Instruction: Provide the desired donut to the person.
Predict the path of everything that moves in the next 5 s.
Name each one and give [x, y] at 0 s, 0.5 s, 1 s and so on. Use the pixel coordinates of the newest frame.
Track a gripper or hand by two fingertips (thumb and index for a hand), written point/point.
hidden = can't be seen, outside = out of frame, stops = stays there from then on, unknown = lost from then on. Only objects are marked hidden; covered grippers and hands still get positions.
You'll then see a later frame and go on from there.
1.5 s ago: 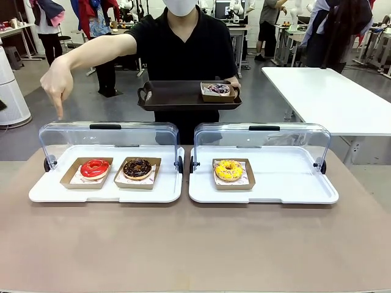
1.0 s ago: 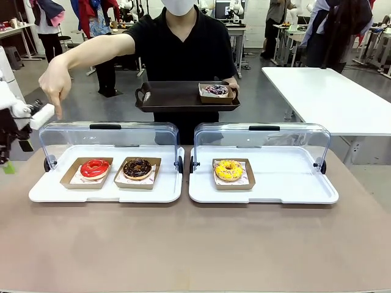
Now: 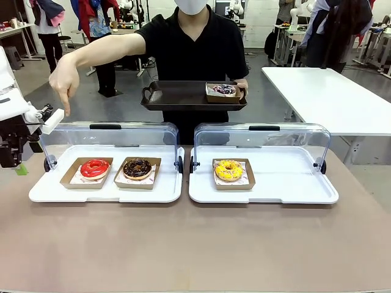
robot gripper: [23, 175]/[38, 153] [33, 181]/[50, 159] [44, 187]/[62, 165] [54, 189]/[70, 168] [56, 191]/[72, 169] [59, 190]/[73, 170] [60, 190]/[75, 170] [63, 191]/[76, 171] [64, 190]/[76, 173] [66, 188]/[74, 175] [67, 186]/[72, 177]
hand on the left: [70, 96]/[68, 115] [72, 96]/[70, 115] [74, 96]/[72, 115] [77, 96]/[76, 115] [78, 96]/[77, 115] [78, 96]/[76, 115] [77, 96]/[74, 115] [76, 96]/[74, 115] [82, 95]/[79, 111] [93, 94]/[87, 105] [104, 93]/[96, 98]

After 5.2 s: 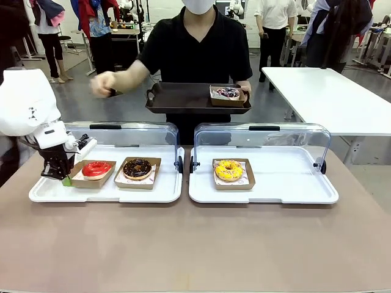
red glazed donut in paper box: [91, 173] [73, 153] [61, 136] [60, 125] [62, 120] [64, 114] [93, 105] [138, 93] [160, 96] [163, 102] [163, 104]
dark serving tray with handles: [199, 98] [197, 99] [195, 98] [192, 99] [189, 105] [185, 111] stops
purple and white donut in paper box: [228, 96] [226, 96] [225, 96] [225, 96] [223, 102] [222, 108] stops
robot gripper: [68, 185]/[71, 178] [40, 164]/[46, 156] [23, 147]/[29, 138] [21, 136]/[27, 127] [23, 131]/[29, 123] [26, 126]/[31, 118] [59, 116]/[64, 109] [112, 103]/[115, 96] [138, 106]/[141, 100] [142, 114]/[145, 106] [141, 115]/[147, 104]
hand on the left: [109, 92]/[100, 96] [137, 90]/[129, 97] [152, 89]/[146, 98] [147, 89]/[141, 99] [142, 93]/[135, 103] [137, 97]/[128, 107] [134, 98]/[126, 108] stops
hand on the right: [241, 88]/[246, 97] [240, 88]/[245, 97] [240, 87]/[245, 97] [240, 87]/[245, 97] [241, 92]/[246, 103] [242, 97]/[246, 109] stops

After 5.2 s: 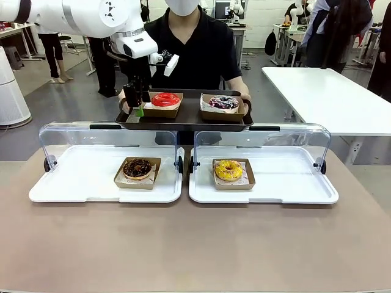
red glazed donut in paper box: [162, 104] [159, 105] [158, 101] [177, 95] [220, 89] [260, 84] [285, 86] [309, 88] [326, 92] [338, 101] [341, 104]
dark serving tray with handles: [185, 110] [182, 111] [183, 107] [202, 100] [239, 90] [271, 83] [290, 85] [308, 86] [322, 89] [335, 98] [337, 102]
purple and white donut in paper box: [222, 107] [220, 107] [219, 103] [233, 94] [259, 82] [282, 74] [292, 75] [302, 77] [314, 80] [326, 89] [329, 92]
robot gripper: [139, 116]/[147, 102] [134, 114]/[144, 98] [59, 116]/[82, 95] [0, 146]/[25, 124] [0, 146]/[23, 123] [0, 145]/[21, 122] outside outside outside outside outside
hand on the left: [131, 96]/[126, 108] [129, 97]/[124, 109] [133, 93]/[126, 104] [150, 92]/[145, 101] [200, 92]/[194, 98] [247, 93]/[239, 97] [280, 96]/[271, 100] [313, 98]/[303, 103] [333, 102]/[326, 108] [347, 110]/[345, 116] [349, 113]/[348, 119]
hand on the right: [242, 97]/[246, 109] [239, 97]/[244, 109] [237, 93]/[242, 104] [246, 86]/[252, 94] [262, 74]/[263, 81] [276, 65]/[273, 71] [281, 67]/[276, 72] [286, 69]/[279, 74] [296, 75]/[289, 79] [309, 83]/[302, 87] [313, 86]/[305, 90]

